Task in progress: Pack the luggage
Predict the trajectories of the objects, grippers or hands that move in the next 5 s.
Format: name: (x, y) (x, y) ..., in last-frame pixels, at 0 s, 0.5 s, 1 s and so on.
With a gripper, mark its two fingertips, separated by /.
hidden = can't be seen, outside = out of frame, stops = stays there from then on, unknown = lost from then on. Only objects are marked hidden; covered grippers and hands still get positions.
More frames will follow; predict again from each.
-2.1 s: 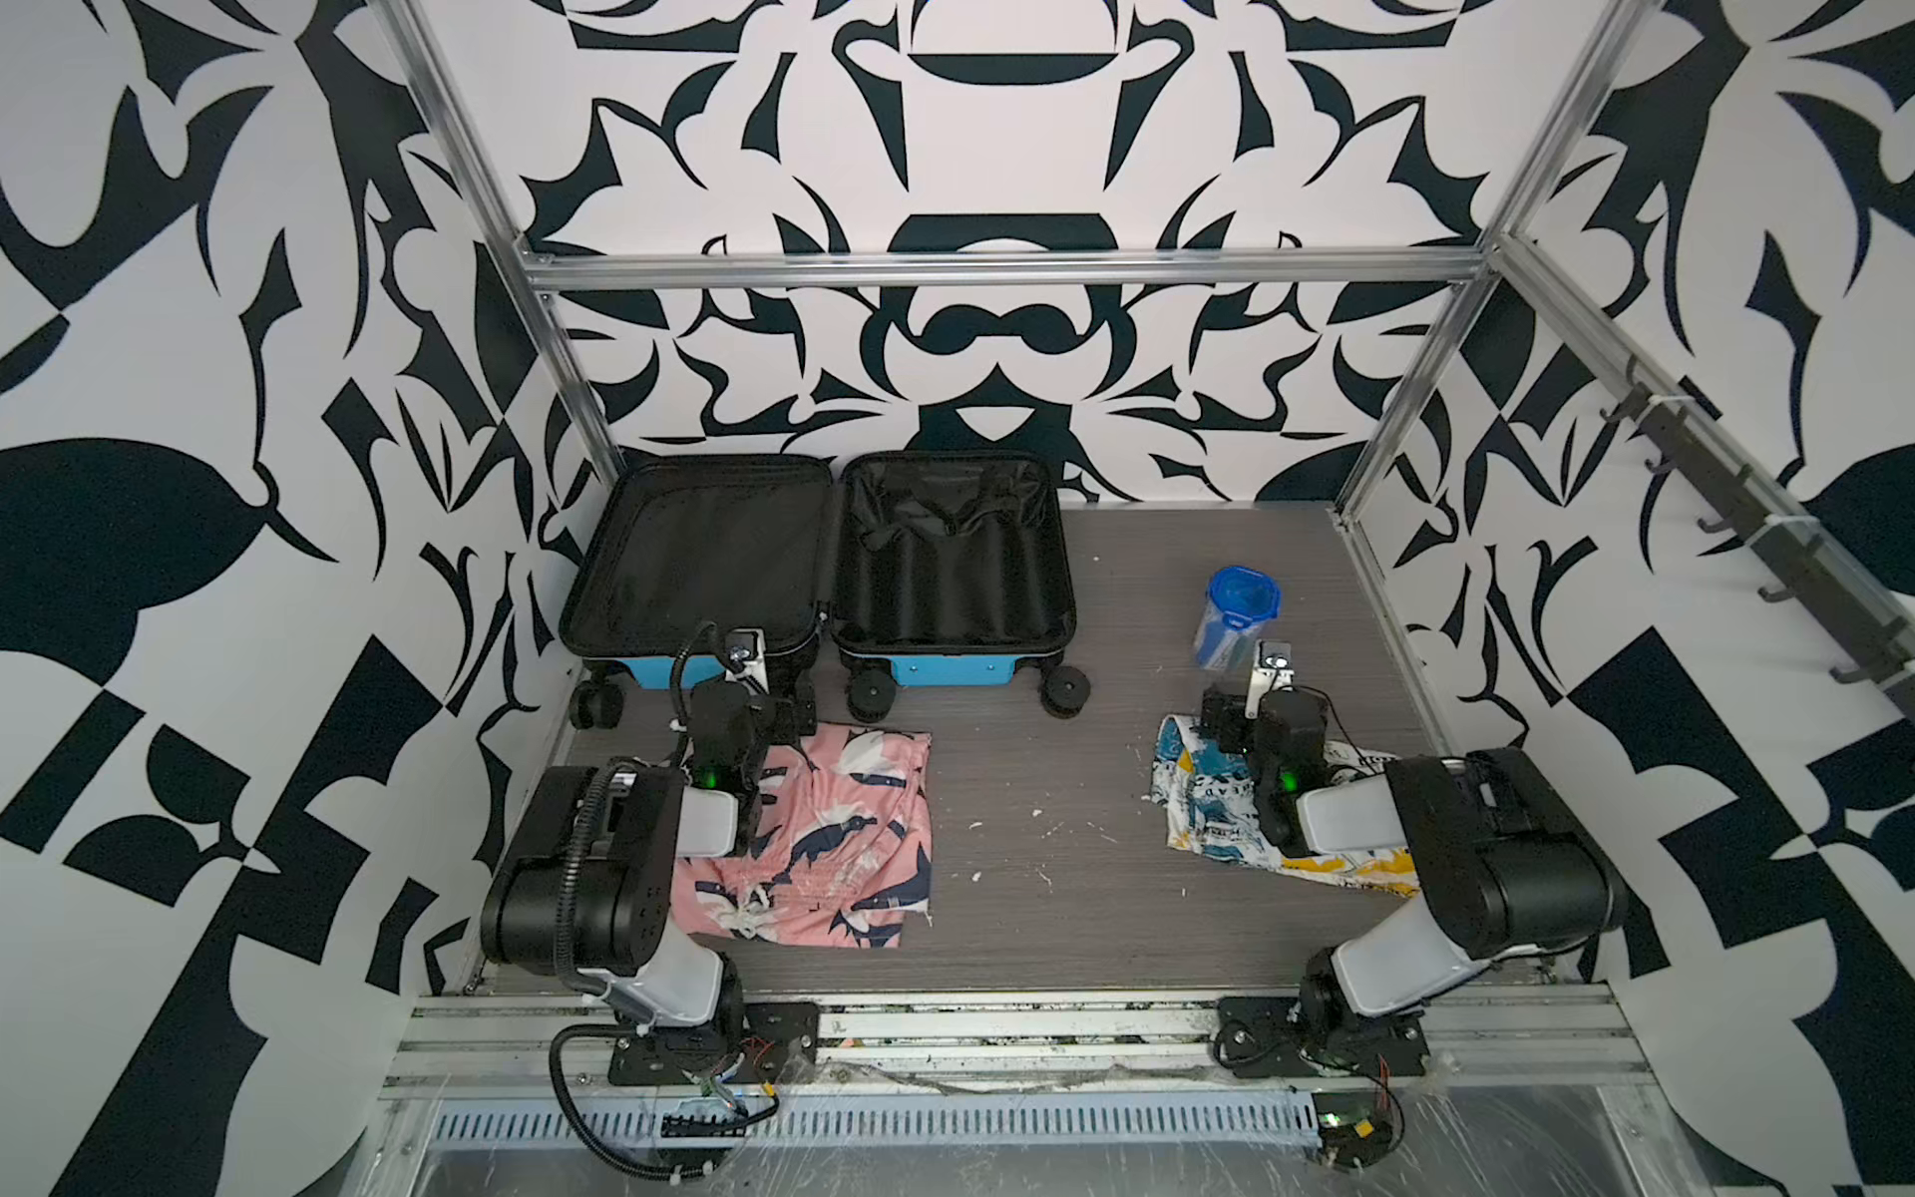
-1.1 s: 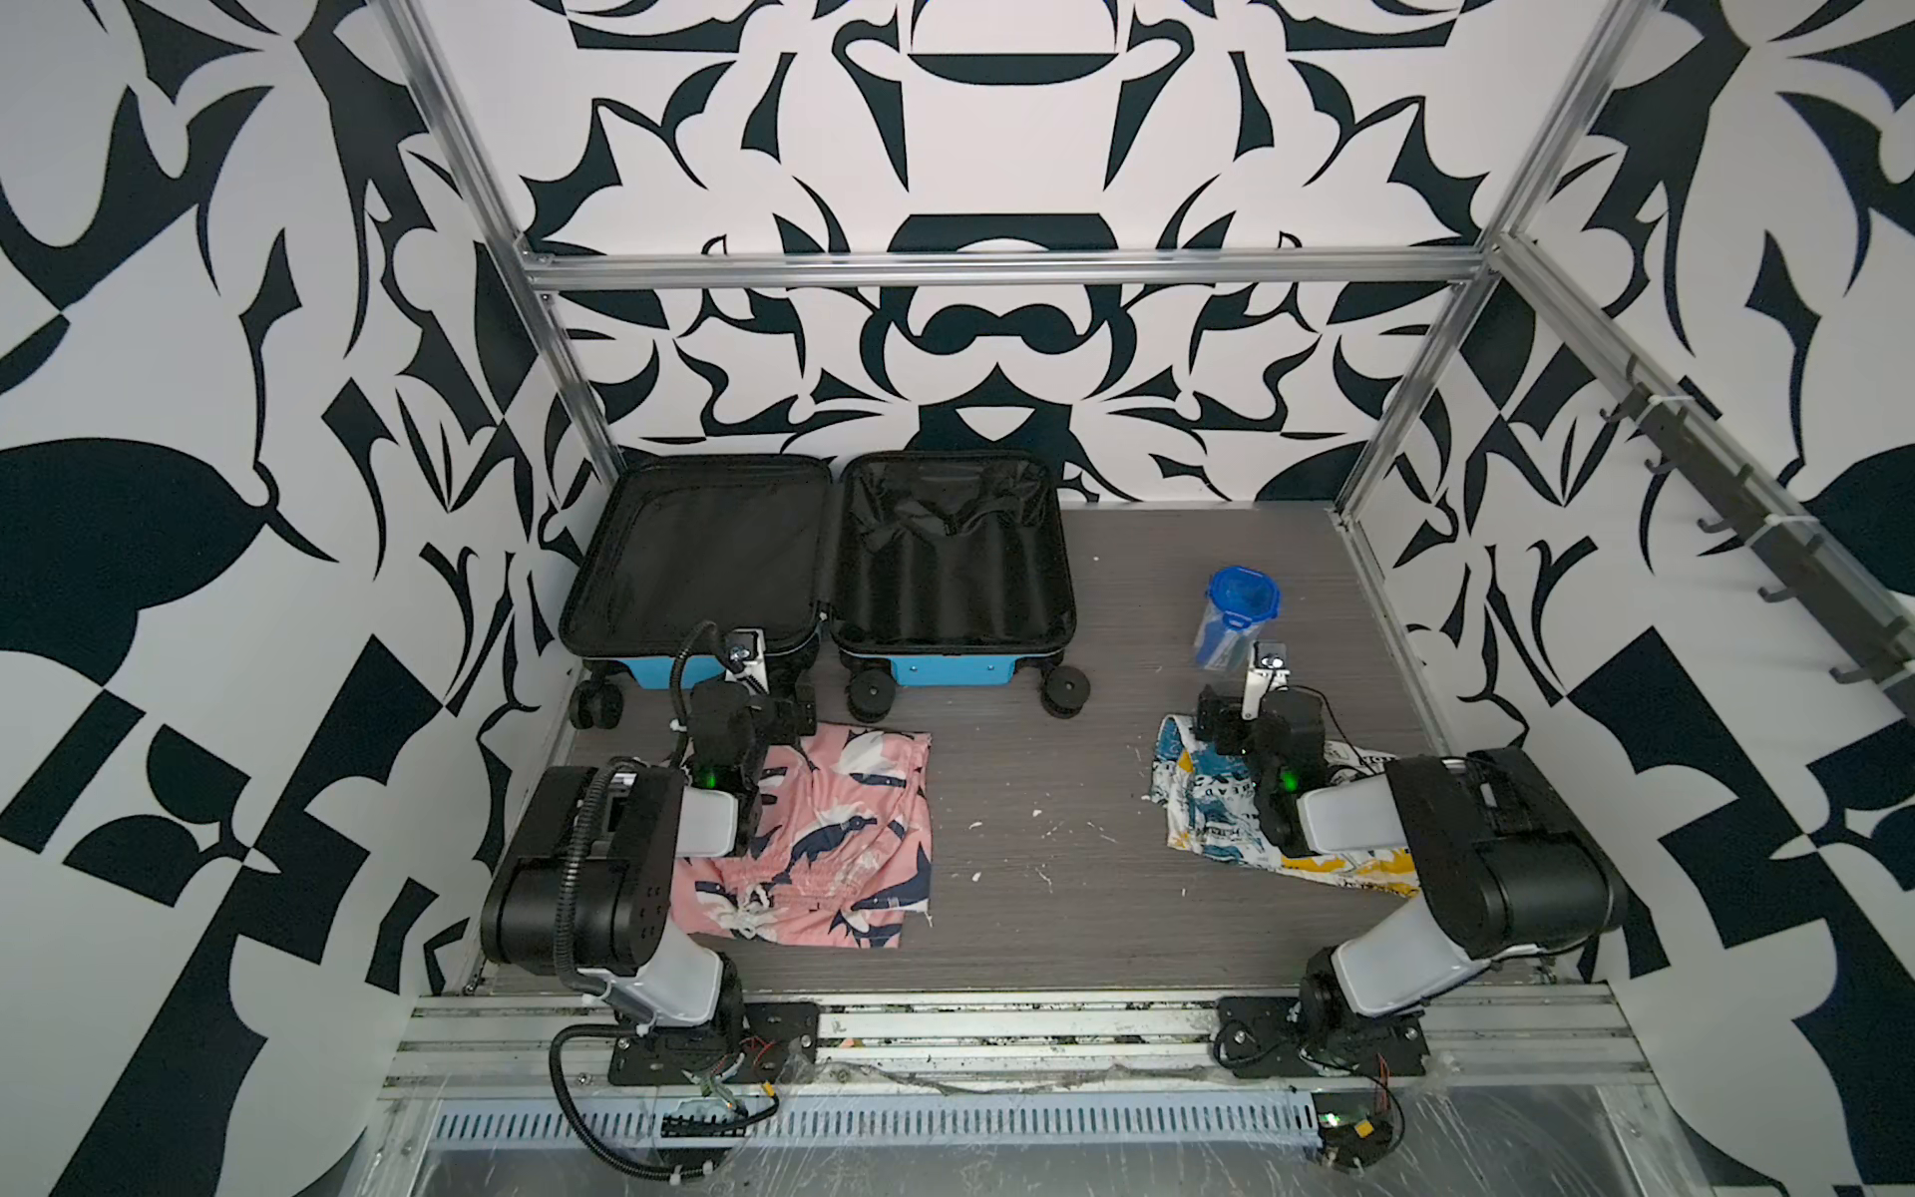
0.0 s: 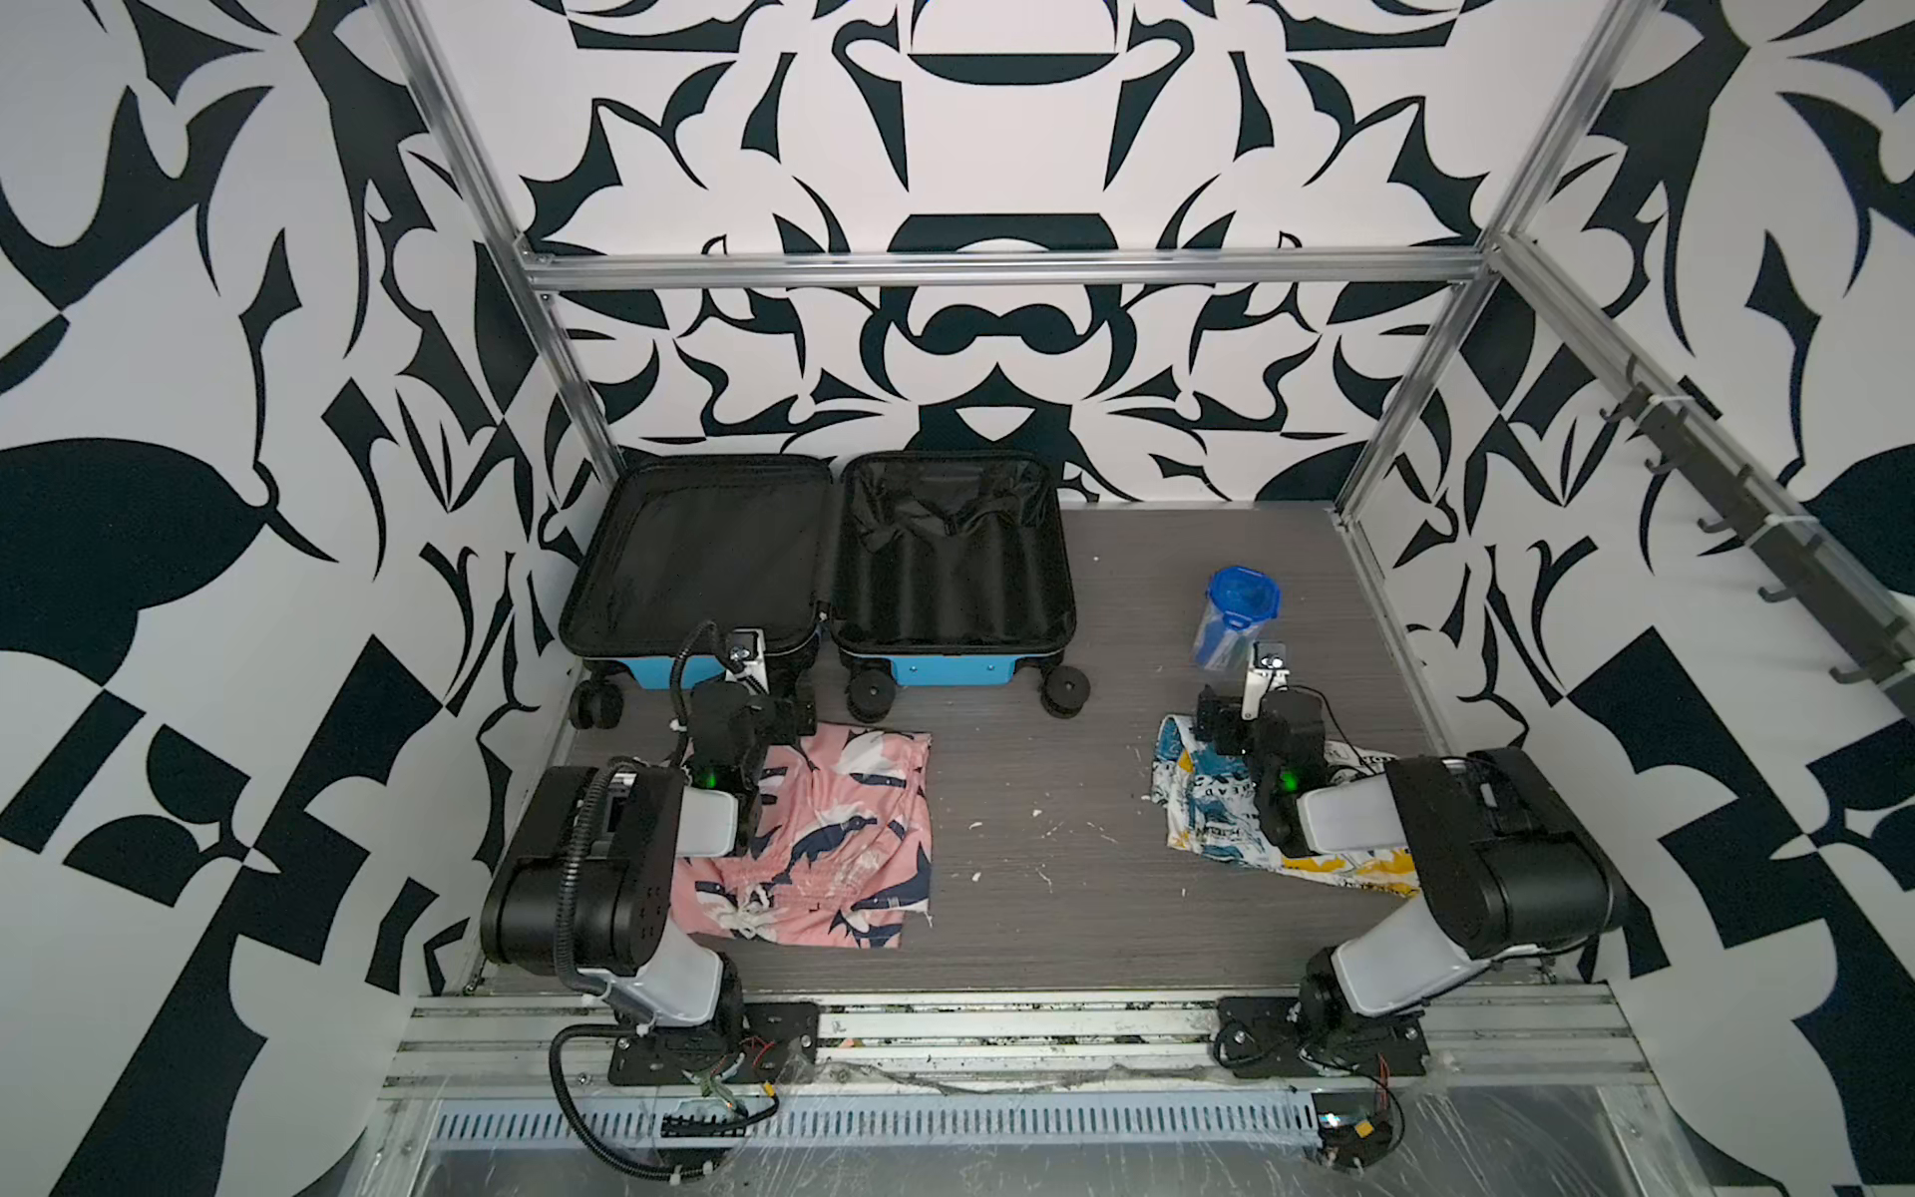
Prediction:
pink patterned shorts: (796, 832) (796, 832) (796, 832) (796, 832) (796, 832) (796, 832) (834, 832) (913, 832) (937, 832) stops
left gripper: (772, 676)/(811, 682) (772, 676)/(811, 682) (772, 641)/(811, 662) (824, 668)/(851, 705) (910, 750)/(917, 798) (963, 808)/(954, 862) (975, 850)/(966, 876) (1047, 859)/(1038, 880) (1044, 811)/(1032, 871) (867, 803)/(883, 858) (837, 797)/(855, 851)
right gripper: (1200, 703)/(1230, 691) (1200, 703)/(1230, 691) (1209, 701)/(1237, 671) (1167, 731)/(1178, 689) (1087, 783)/(1071, 741) (1077, 790)/(1059, 748) (1110, 789)/(1096, 742) (1140, 787)/(1128, 742) (1131, 787)/(1116, 748) (1066, 817)/(1064, 771) (1044, 825)/(1049, 777)

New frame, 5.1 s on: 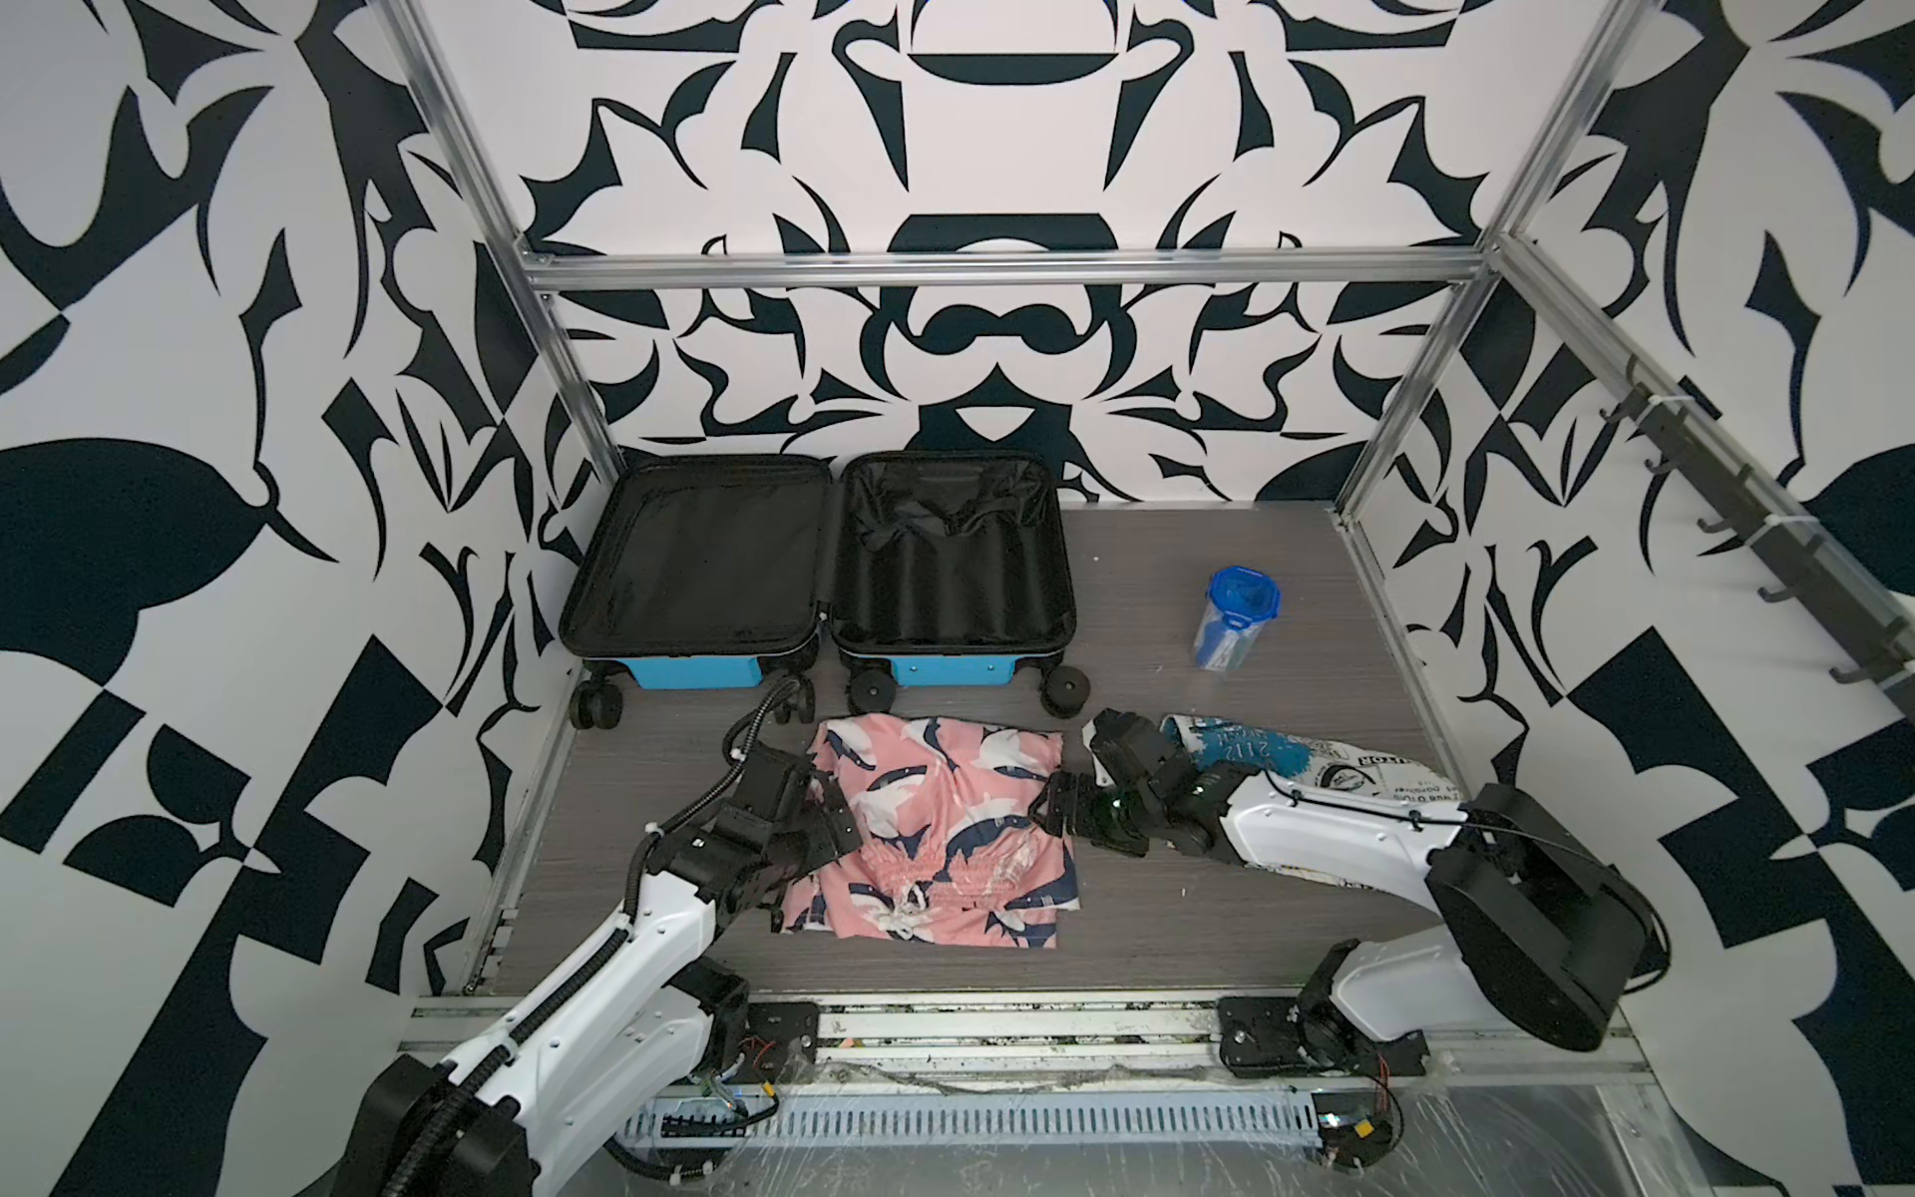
pink patterned shorts: (937, 832) (937, 832) (944, 834) (950, 801) (963, 690) (971, 570) (943, 565) (948, 578) stops
left gripper: (838, 796)/(856, 850) (841, 790)/(859, 838) (859, 795)/(867, 822) (868, 768)/(871, 786) (889, 660)/(890, 677) (905, 545)/(905, 560) (878, 537)/(879, 553) (884, 541)/(892, 566) (873, 552)/(884, 585) (857, 564)/(870, 604) (865, 641)/(869, 687)
right gripper: (1041, 826)/(1047, 778) (1026, 826)/(1038, 778) (1028, 820)/(1037, 791) (1034, 789)/(1036, 770) (1037, 672)/(1039, 655) (1039, 540)/(1039, 525) (1016, 537)/(1014, 520) (1007, 543)/(999, 518) (1054, 576)/(1046, 543) (1115, 614)/(1109, 574) (1160, 702)/(1158, 656)

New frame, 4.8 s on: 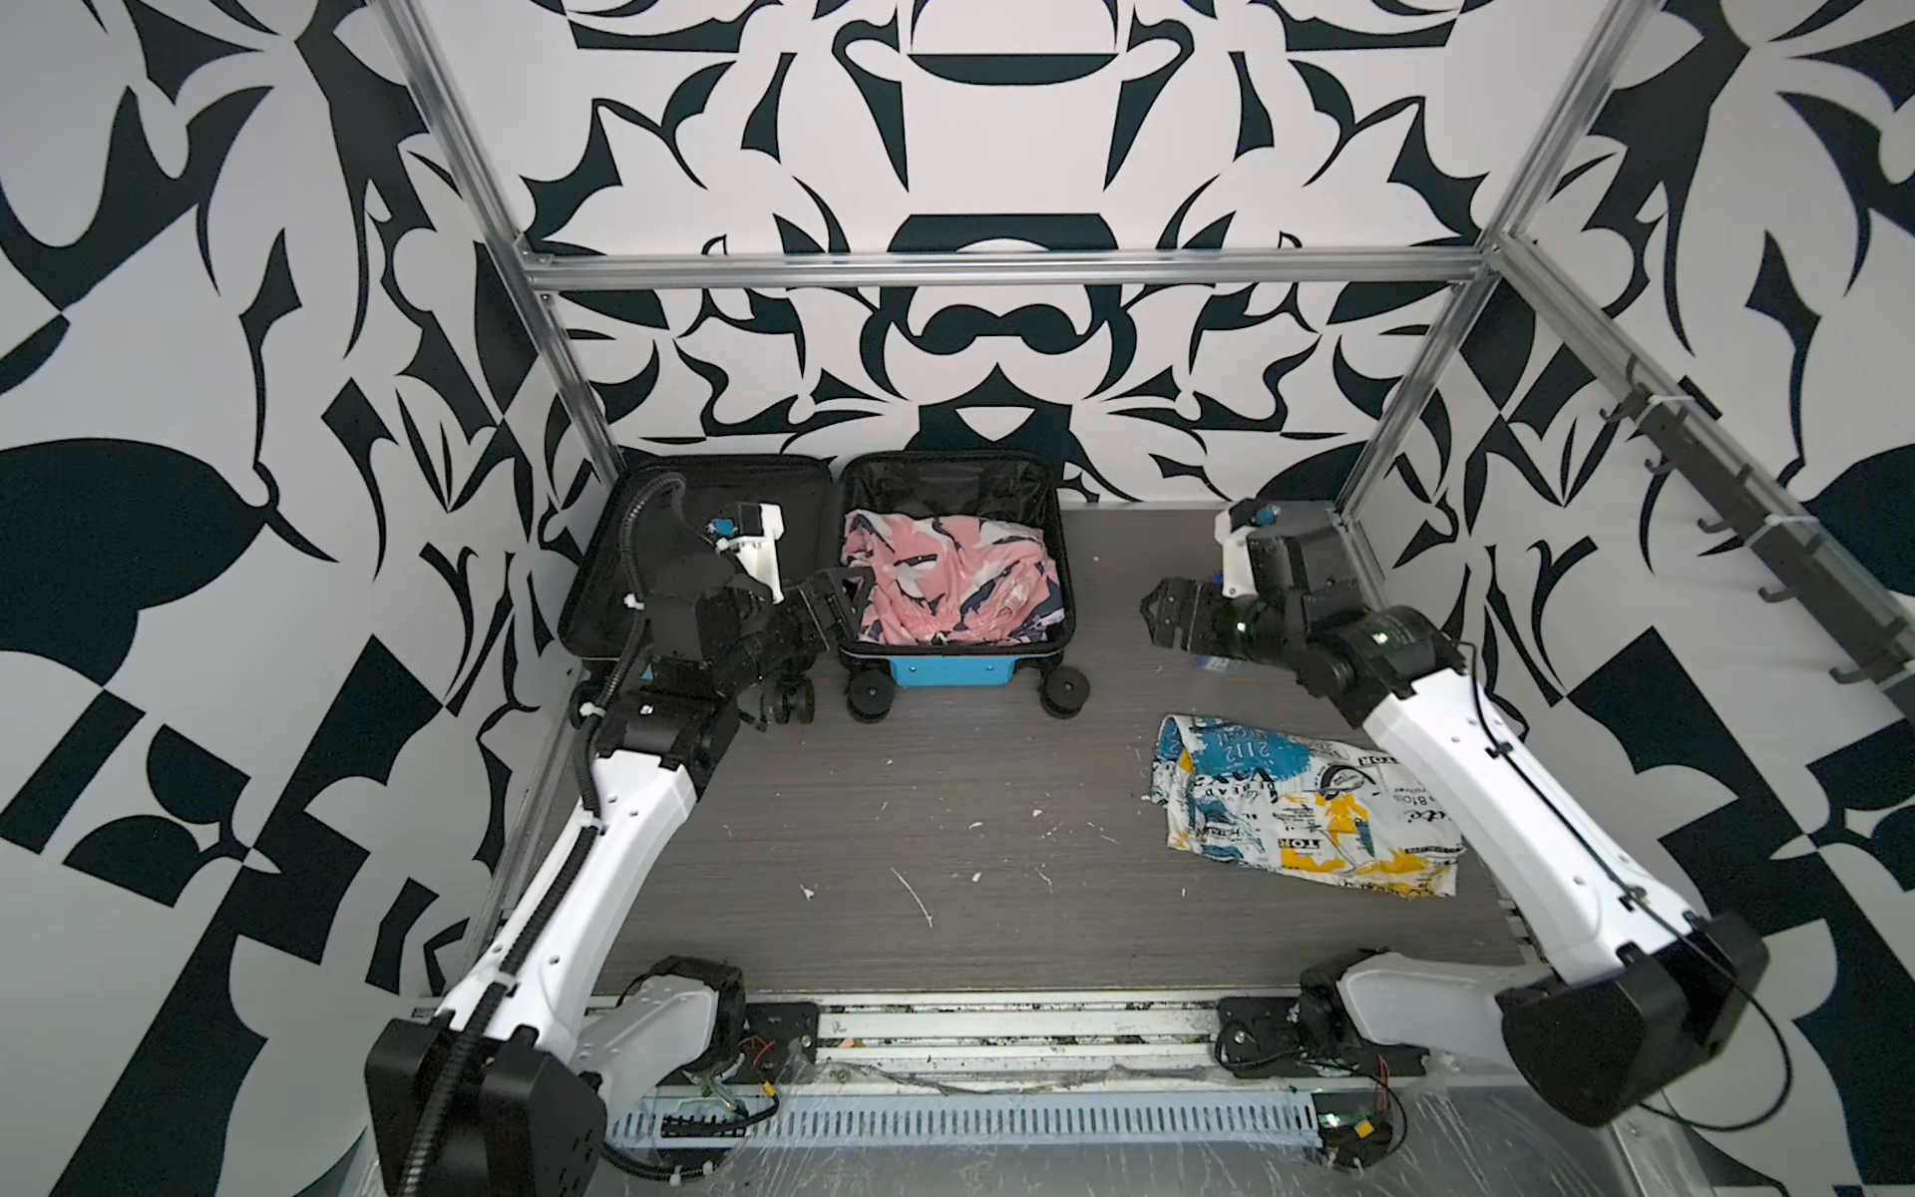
white, blue and yellow printed garment: (1305, 805) (1305, 805) (1298, 806) (1258, 813) (1188, 823) (1118, 833) (1062, 841) (1062, 841) (1062, 841) (1061, 842) (1054, 828)
left gripper: (847, 572)/(862, 616) (892, 745)/(880, 793) (929, 813)/(914, 863) (933, 797)/(922, 845) (932, 803)/(923, 851) (931, 809)/(924, 857) (934, 812)/(928, 860) (953, 799)/(947, 850) (969, 789)/(961, 837) (974, 797)/(965, 831) (963, 796)/(961, 814)
right gripper: (1152, 637)/(1146, 593) (1173, 799)/(1176, 751) (1159, 803)/(1163, 763) (1128, 809)/(1128, 786) (1082, 815)/(1082, 782) (1036, 821)/(1036, 778) (1032, 818)/(1032, 769) (1133, 808)/(1138, 763) (1135, 825)/(1148, 780) (1132, 825)/(1144, 791) (1128, 814)/(1134, 797)

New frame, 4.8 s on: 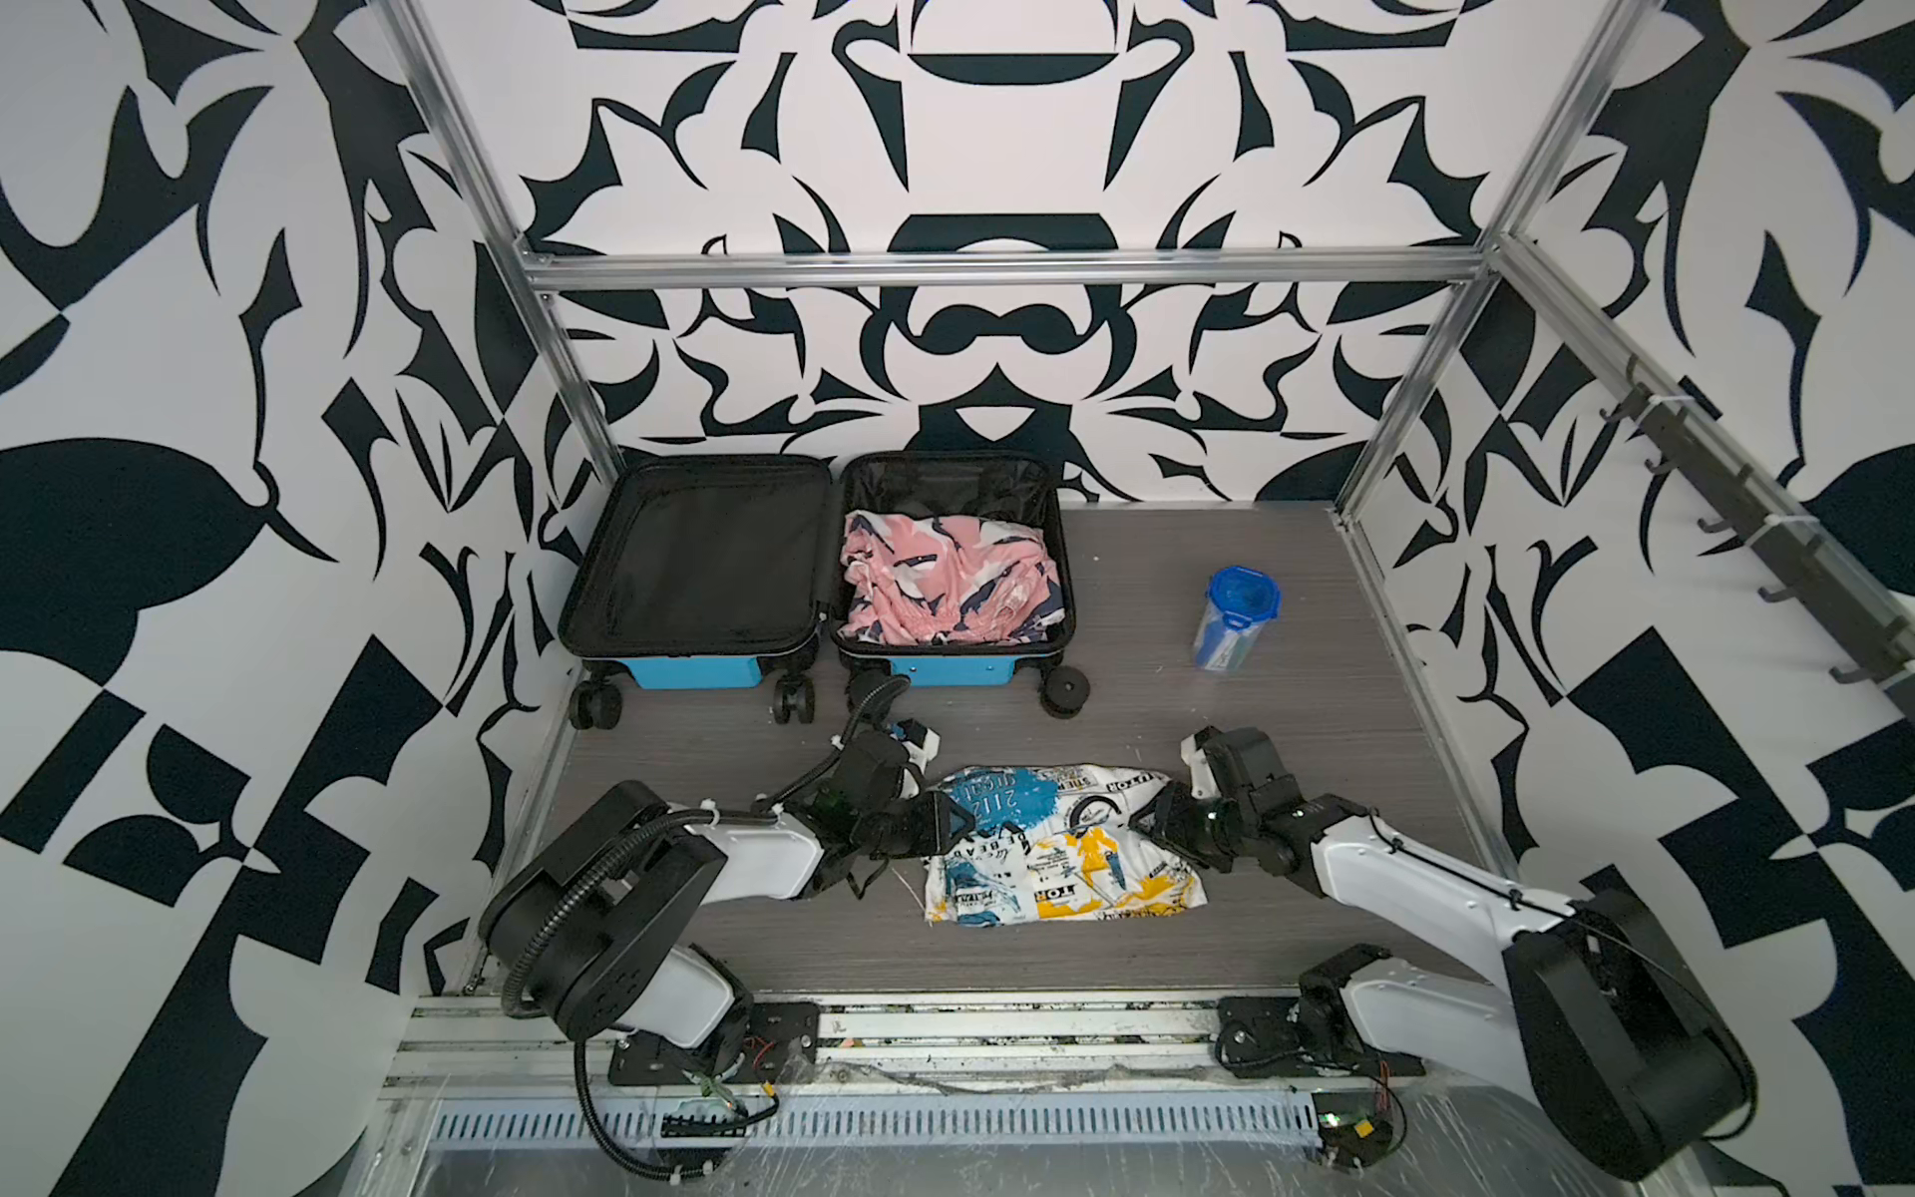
white, blue and yellow printed garment: (1059, 844) (1047, 804) (1028, 724) (975, 603) (957, 581) stops
left gripper: (967, 811)/(963, 829) (959, 774)/(958, 792) (946, 699)/(946, 717) (892, 582)/(892, 597) (877, 552)/(877, 569) (874, 545)/(873, 566) (873, 527)/(867, 561) (856, 484)/(850, 524) (877, 494)/(875, 536) (890, 536)/(888, 573) (882, 490)/(877, 533)
right gripper: (1134, 829)/(1140, 811) (1119, 792)/(1125, 776) (1090, 707)/(1096, 692) (1033, 578)/(1037, 563) (1016, 557)/(1019, 542) (1010, 564)/(1014, 545) (1014, 564)/(1018, 530) (1055, 539)/(1050, 500) (1029, 543)/(1026, 503) (1012, 576)/(1014, 540) (1038, 528)/(1036, 485)

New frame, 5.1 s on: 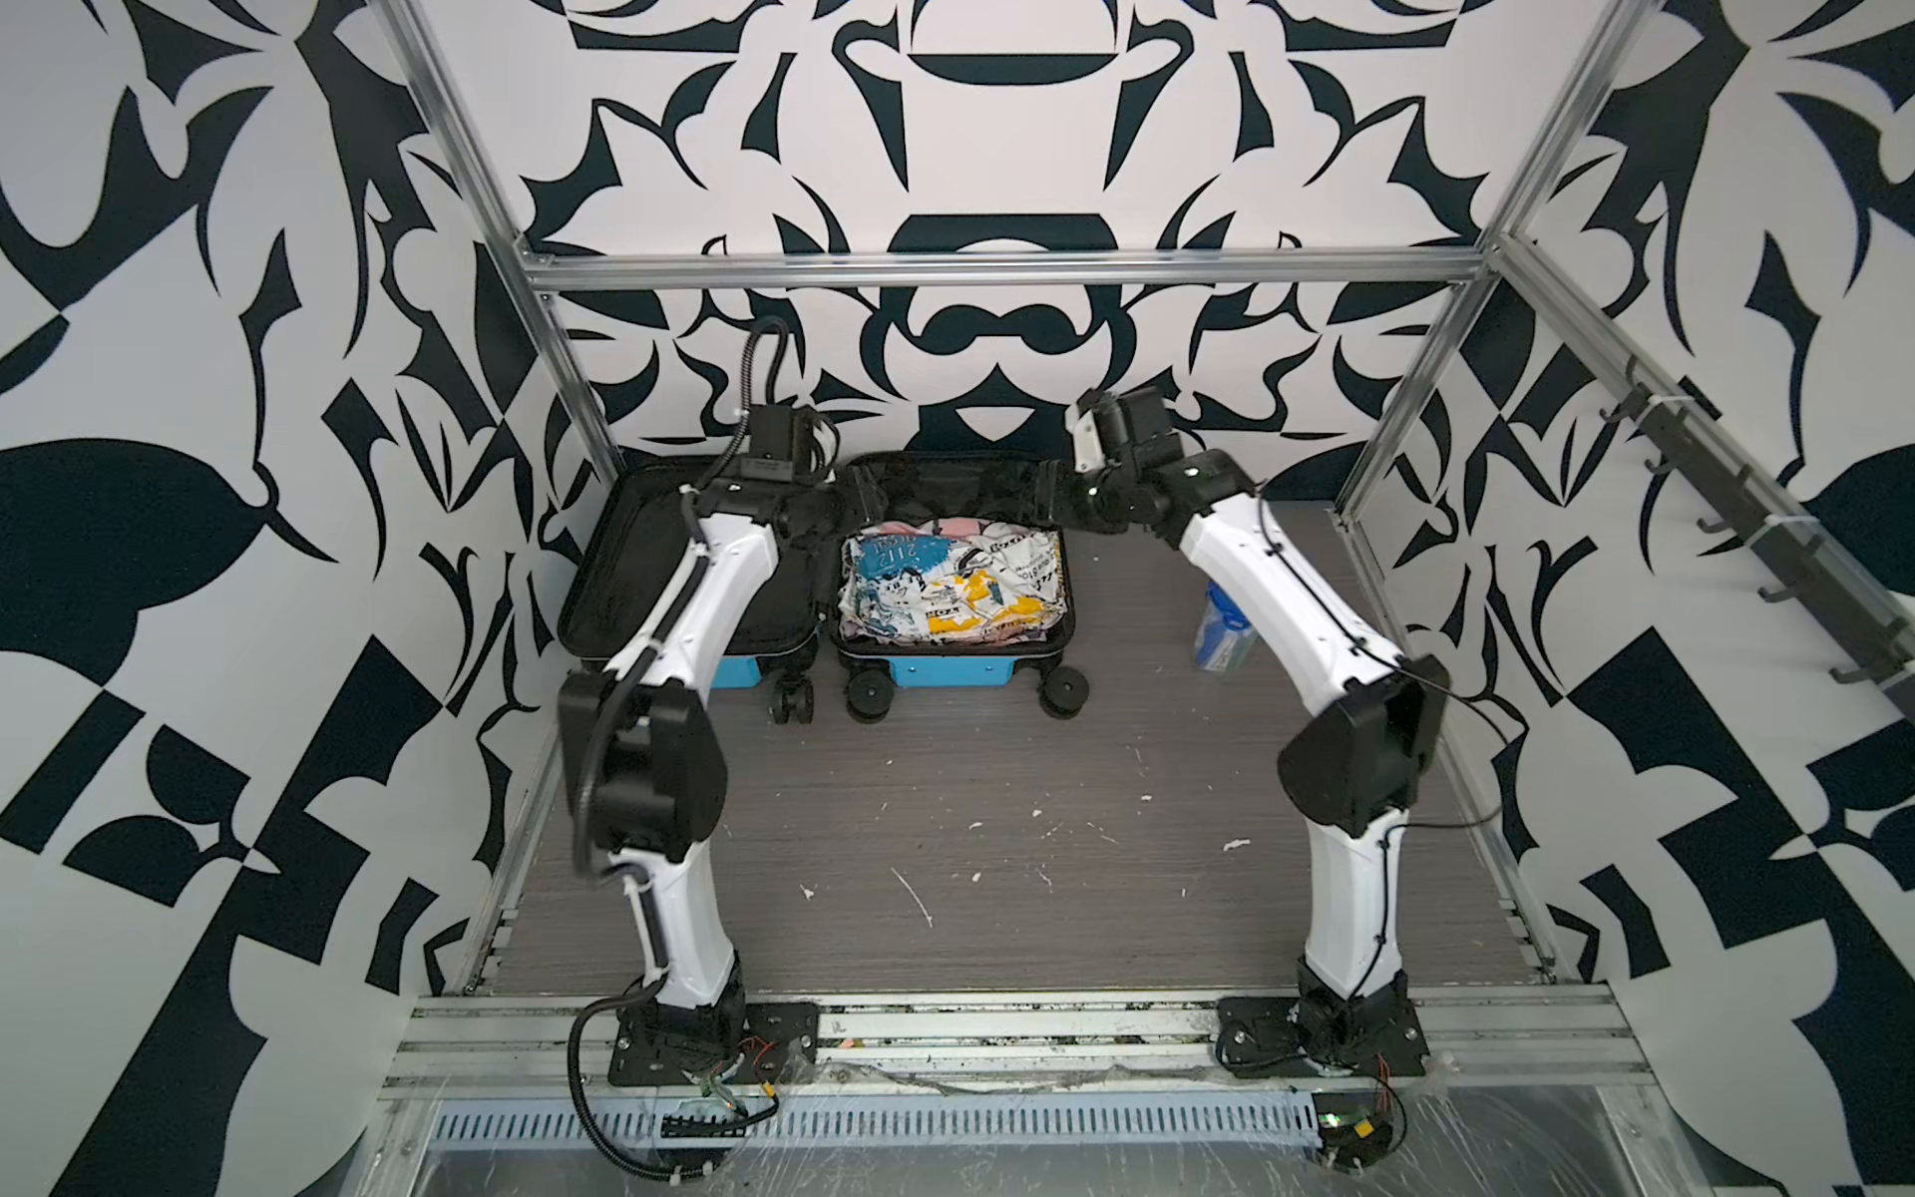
clear container with blue lid: (1233, 616) (1233, 616) (1233, 616) (1233, 616) (1233, 616) (1232, 618) (1190, 585) (1088, 522) (982, 496) (951, 508) (960, 507)
left gripper: (880, 476)/(874, 521) (874, 605)/(888, 655) (886, 674)/(884, 725) (890, 700)/(881, 751) (890, 705)/(881, 755) (898, 712)/(886, 760) (920, 663)/(911, 706) (925, 564)/(928, 600) (890, 501)/(900, 536) (873, 505)/(885, 538) (864, 518)/(875, 551)
right gripper: (1044, 515)/(1041, 470) (1238, 588)/(1235, 543) (1242, 595)/(1231, 552) (1239, 597)/(1218, 558) (1239, 603)/(1205, 570) (1239, 610)/(1196, 582) (1215, 585)/(1178, 549) (1138, 540)/(1109, 491) (1035, 521)/(1018, 476) (1000, 532)/(987, 487) (1008, 512)/(989, 464)

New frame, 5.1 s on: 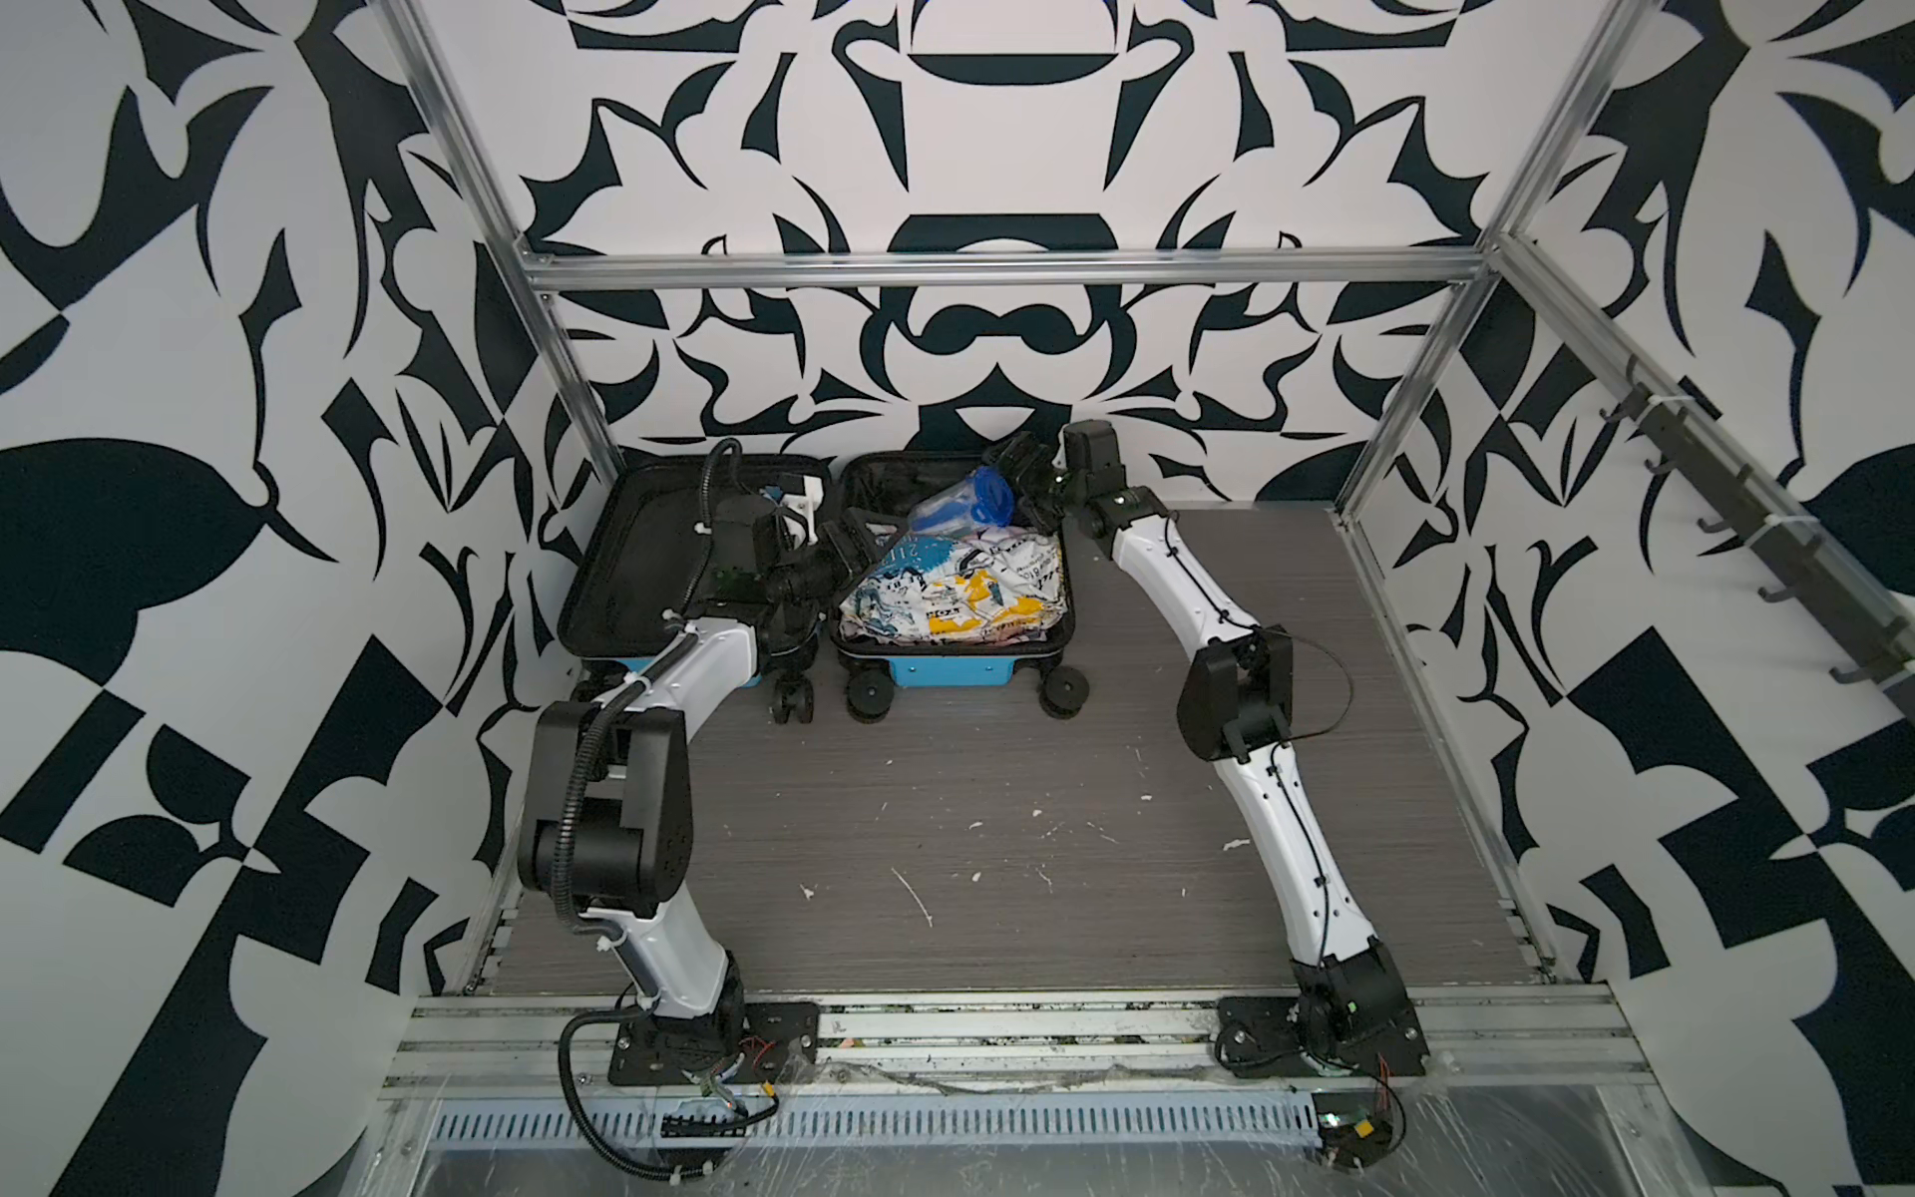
pink patterned shorts: (948, 581) (948, 581) (948, 581) (948, 581) (948, 581) (948, 581) (948, 581) (948, 581) (948, 581) (963, 584) (1032, 622)
white, blue and yellow printed garment: (952, 587) (952, 587) (952, 587) (952, 587) (952, 587) (952, 587) (952, 587) (952, 587) (952, 587) (967, 590) (1035, 628)
clear container with blue lid: (963, 506) (969, 518) (967, 521) (967, 517) (968, 512) (972, 512) (972, 512) (972, 512) (972, 512) (981, 515) (1044, 548)
blue suitcase with black lining: (823, 575) (823, 575) (823, 575) (823, 575) (823, 575) (823, 575) (823, 575) (823, 575) (823, 575) (838, 575) (904, 619)
left gripper: (862, 521)/(874, 554) (847, 533)/(862, 563) (819, 566)/(834, 608) (806, 639)/(813, 685) (789, 667)/(800, 713) (765, 642)/(779, 692) (731, 611)/(751, 660) (717, 616)/(709, 664) (697, 628)/(682, 667) (688, 628)/(679, 655) (670, 604)/(670, 628)
right gripper: (1011, 506)/(990, 458) (1035, 458)/(1023, 416) (996, 525)/(987, 489) (1005, 536)/(996, 506) (1009, 530)/(999, 502) (1011, 492)/(997, 455) (1076, 545)/(1063, 508) (1085, 605)/(1078, 572) (1071, 631)/(1068, 604) (1089, 634)/(1086, 613) (1170, 664)/(1164, 643)

